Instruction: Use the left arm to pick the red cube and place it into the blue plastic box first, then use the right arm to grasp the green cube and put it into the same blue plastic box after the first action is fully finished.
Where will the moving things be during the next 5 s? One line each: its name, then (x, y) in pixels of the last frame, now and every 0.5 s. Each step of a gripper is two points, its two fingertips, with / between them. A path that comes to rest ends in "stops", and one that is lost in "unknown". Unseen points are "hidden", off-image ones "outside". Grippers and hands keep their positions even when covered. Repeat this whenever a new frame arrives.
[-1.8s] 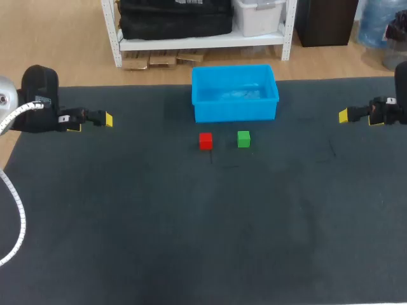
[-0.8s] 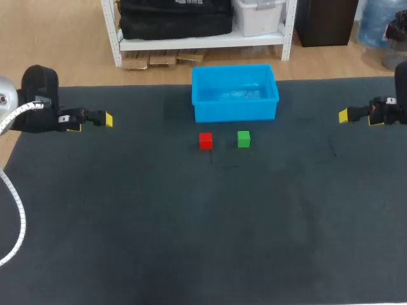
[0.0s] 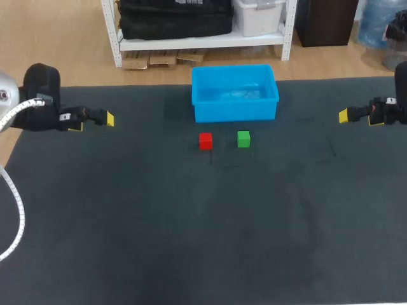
robot's left gripper: (81, 127)/(110, 123) (88, 116)/(118, 111) (108, 108)/(139, 104) (137, 103)/(169, 98) (156, 98)/(189, 93) (169, 97)/(203, 94) (175, 105)/(209, 102) (176, 111)/(210, 110) (182, 117)/(216, 116) (184, 122)/(218, 122) (184, 131)/(217, 131)

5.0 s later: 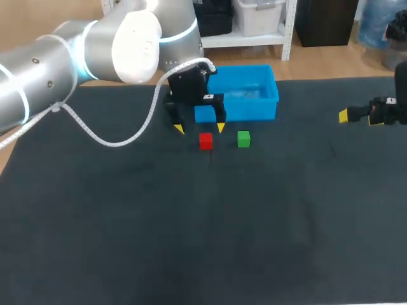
red cube: (205, 141) (205, 141) (205, 141) (205, 141) (205, 141) (205, 141) (205, 141) (205, 141) (204, 141) (204, 140) (204, 132)
robot's left gripper: (184, 131)/(217, 131) (187, 135)/(220, 136) (187, 135)/(221, 135) (188, 138)/(222, 137) (184, 145)/(217, 143) (186, 147)/(219, 145) (186, 144)/(218, 143) (190, 144)/(218, 143) (197, 145)/(210, 145) (198, 146)/(209, 145) (198, 138)/(209, 137)

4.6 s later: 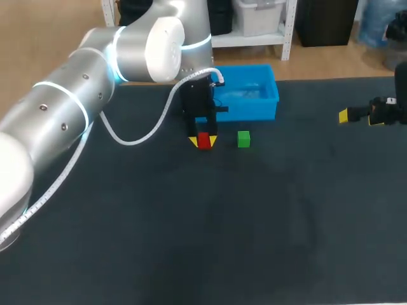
red cube: (203, 140) (204, 130) (203, 114) (202, 96) (202, 82) (201, 72) (204, 64) (209, 60) (213, 59) (216, 59) (216, 64)
robot's left gripper: (197, 145)/(209, 145) (198, 135)/(209, 134) (197, 120)/(209, 119) (196, 102)/(208, 101) (196, 87)/(208, 86) (196, 77)/(208, 77) (199, 69)/(210, 69) (204, 66)/(215, 66) (210, 63)/(221, 64) (213, 65)/(223, 66) (214, 65)/(224, 66)

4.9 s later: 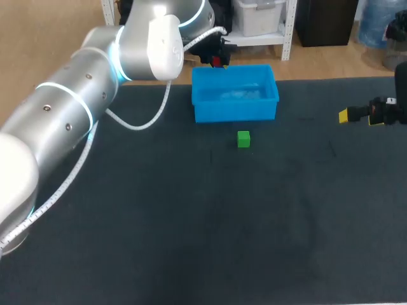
red cube: (217, 60) (214, 77) (212, 93) (211, 96) stops
robot's left gripper: (213, 66)/(224, 66) (209, 64)/(226, 66) (202, 59)/(232, 62) (198, 63)/(229, 64) (191, 66)/(222, 66) (188, 68)/(219, 65) (174, 74)/(204, 70) (164, 85)/(193, 80) (149, 92)/(179, 85) (135, 98)/(164, 90) (125, 102)/(154, 95)

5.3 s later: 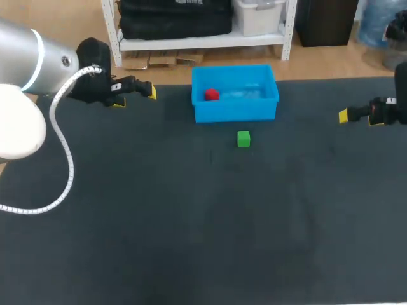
robot's right gripper: (341, 120)/(369, 122) (341, 120)/(369, 122) (339, 118)/(367, 118) (308, 119)/(337, 117) (277, 119)/(308, 116) (257, 122)/(291, 118) (243, 125)/(278, 120) (231, 126)/(267, 122) (229, 130)/(264, 127) (226, 133)/(260, 129) (224, 134)/(257, 130)

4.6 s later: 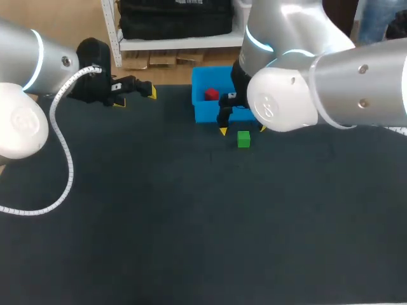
green cube: (244, 139) (244, 139) (244, 139) (244, 139) (244, 139) (244, 139) (244, 139) (244, 139) (244, 139) (247, 135) (250, 124)
robot's right gripper: (225, 133)/(259, 130) (224, 134)/(257, 130) (228, 138)/(261, 135) (228, 141)/(260, 138) (229, 144)/(261, 141) (228, 144)/(260, 141) (227, 144)/(259, 140) (227, 146)/(259, 142) (235, 146)/(253, 144) (240, 143)/(251, 142) (244, 129)/(255, 128)

